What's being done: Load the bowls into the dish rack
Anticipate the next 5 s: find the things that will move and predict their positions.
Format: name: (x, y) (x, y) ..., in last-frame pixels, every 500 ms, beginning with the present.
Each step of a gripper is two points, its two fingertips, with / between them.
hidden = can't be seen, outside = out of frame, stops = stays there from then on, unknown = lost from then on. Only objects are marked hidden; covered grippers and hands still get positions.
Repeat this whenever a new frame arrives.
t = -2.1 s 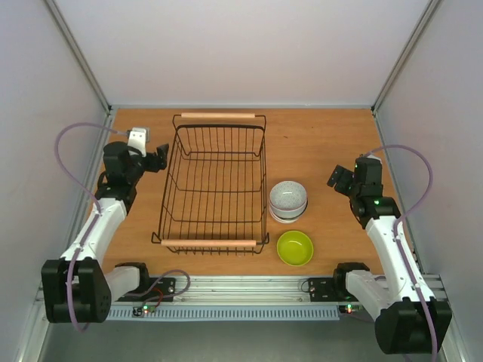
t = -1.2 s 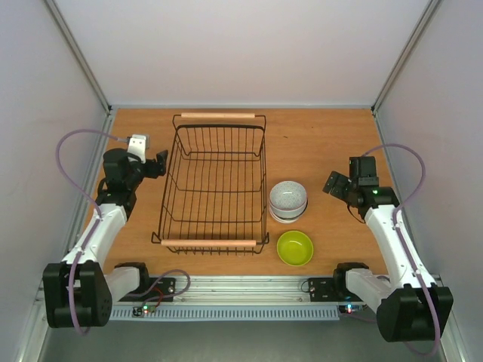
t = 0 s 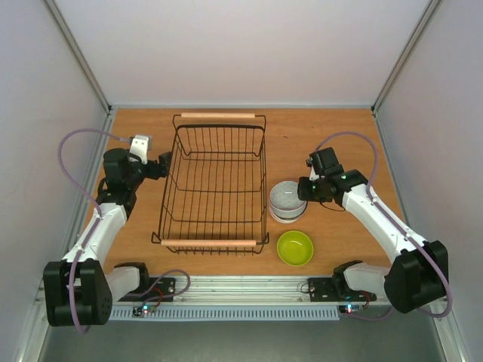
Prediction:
grey speckled bowl: (288, 196) (287, 196) (289, 189) (279, 166) (243, 150) (211, 158) (205, 166) (205, 181) (205, 188) (202, 188) (206, 182)
robot's left gripper: (146, 147)/(169, 152) (146, 147)/(169, 152) (147, 147)/(171, 153) (160, 146)/(181, 157) (178, 146)/(191, 160) (187, 156)/(199, 167) (194, 163)/(194, 163) (201, 176)/(201, 177) (202, 182)/(202, 182) (198, 182)/(198, 182) (196, 172)/(199, 180)
robot's right gripper: (294, 186)/(301, 184) (299, 183)/(299, 183) (302, 179)/(302, 179) (309, 148)/(310, 148) (243, 132)/(243, 132) (213, 136)/(213, 136) (204, 151)/(204, 151) (213, 168)/(231, 146) (204, 191)/(219, 168) (196, 193)/(206, 177) (199, 190)/(209, 176)

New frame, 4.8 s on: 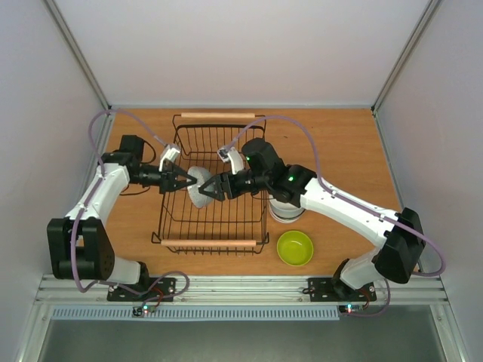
grey speckled bowl: (201, 187) (217, 171) (232, 165) (240, 161) (245, 162) (248, 170) (248, 175) stops
robot's left gripper: (197, 178)/(197, 180) (170, 155)/(185, 164) (161, 150)/(177, 156) (163, 151)/(179, 157) (164, 151)/(179, 158) stops
robot's right gripper: (198, 191)/(206, 178) (205, 170)/(218, 155) (224, 177)/(232, 161) (228, 173)/(235, 156) (234, 172)/(241, 155) (236, 180)/(246, 157) (222, 174)/(236, 150) (268, 158)/(286, 145) (289, 198)/(302, 191) (294, 199)/(300, 197) (302, 196)/(302, 195)

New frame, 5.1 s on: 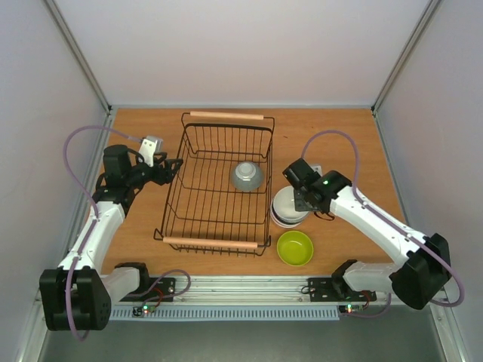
white ceramic bowl: (291, 204) (272, 179) (237, 158) (206, 158) (201, 165) (196, 174) (192, 178) (194, 179) (195, 182) (195, 184) (206, 171)
robot's left gripper: (166, 152)/(182, 159) (171, 154)/(185, 162) (179, 159)/(190, 169) (181, 163)/(191, 172) (183, 165)/(192, 174) (184, 164)/(187, 166) (184, 166)/(184, 166) (187, 168)/(188, 168) (188, 170)/(188, 170) (190, 173)/(190, 173) (178, 159)/(188, 169)
robot's right gripper: (304, 194)/(304, 194) (311, 157)/(312, 157) (247, 143)/(248, 143) (211, 142)/(212, 141) (210, 146)/(210, 146) (200, 154)/(200, 153) (193, 173)/(206, 155) (188, 195)/(206, 171) (187, 197)/(206, 176) (187, 196)/(201, 180) (195, 187)/(210, 169)

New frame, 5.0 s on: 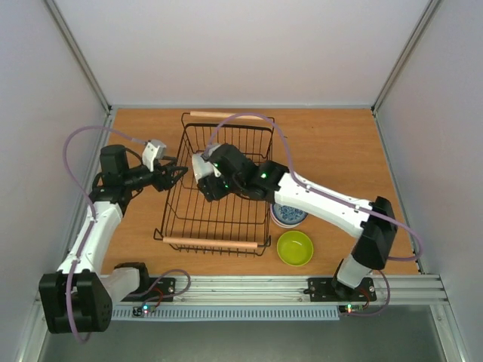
white ceramic bowl: (207, 170) (209, 162) (210, 158) (213, 158) (213, 165) hidden (211, 172) stops
blue patterned bowl: (290, 207) (290, 207) (290, 207) (290, 207) (290, 207) (290, 207) (290, 207) (290, 207) (290, 206) (292, 199) (290, 169)
robot's left gripper: (176, 158)/(187, 168) (138, 147)/(155, 149) (137, 147)/(154, 148) (137, 147)/(154, 148) (137, 148)/(154, 149) (137, 147)/(154, 149) (138, 147)/(156, 149) (141, 148)/(158, 149) (142, 148)/(159, 150) (143, 148)/(160, 150) (161, 150)/(175, 155)
robot's right gripper: (195, 185)/(210, 167) (198, 174)/(206, 155) (208, 169)/(211, 151) (215, 168)/(215, 148) (214, 181)/(216, 156) (209, 167)/(219, 140) (285, 152)/(308, 141) (296, 200)/(313, 193) (297, 204)/(305, 202) (304, 200)/(305, 199) (306, 160)/(307, 160)

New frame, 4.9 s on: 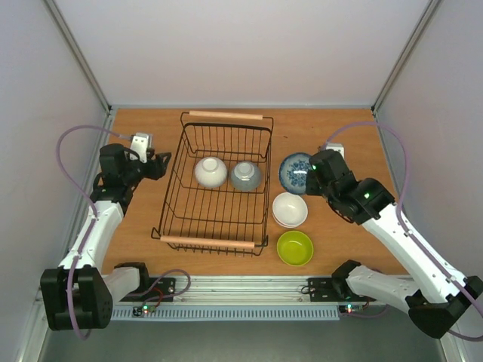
blue patterned bowl: (298, 173) (258, 153) (219, 163) (199, 166) (192, 174) (189, 179) (188, 183) (187, 185) (186, 186) (210, 173) (235, 175)
robot's left gripper: (154, 149)/(170, 153) (182, 164)/(190, 175) (183, 165)/(191, 176) (179, 160)/(188, 168) (181, 164)/(182, 164) (187, 168)/(187, 169) (189, 173)/(189, 174) (189, 174)/(189, 175) (187, 177)/(187, 178) (178, 165)/(185, 175) (148, 149)/(163, 152)
robot's right gripper: (312, 167)/(312, 167) (269, 143)/(269, 143) (218, 155)/(218, 154) (206, 151)/(207, 150) (192, 159)/(192, 158) (194, 182)/(212, 159) (189, 192)/(204, 170) (186, 191)/(195, 176) (187, 193)/(195, 180) (203, 182)/(214, 166) (220, 184)/(233, 169)

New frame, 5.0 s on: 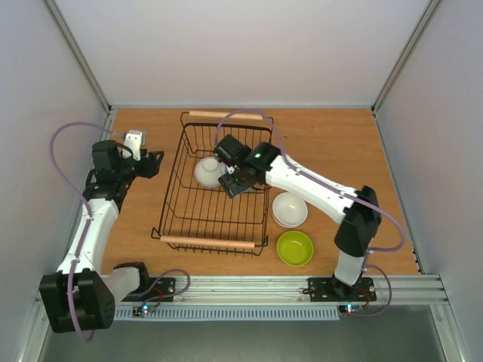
blue patterned bowl: (237, 175) (248, 186) (248, 191) (248, 193) (247, 198) (244, 199) stops
robot's right gripper: (222, 186)/(234, 170) (239, 193)/(250, 177) (239, 195)/(248, 178) (239, 202)/(247, 185) (234, 210)/(246, 186) (233, 192)/(249, 169) (282, 177)/(305, 167) (287, 205)/(304, 198) (290, 209)/(299, 205) (294, 202)/(296, 201) (307, 193)/(308, 193)

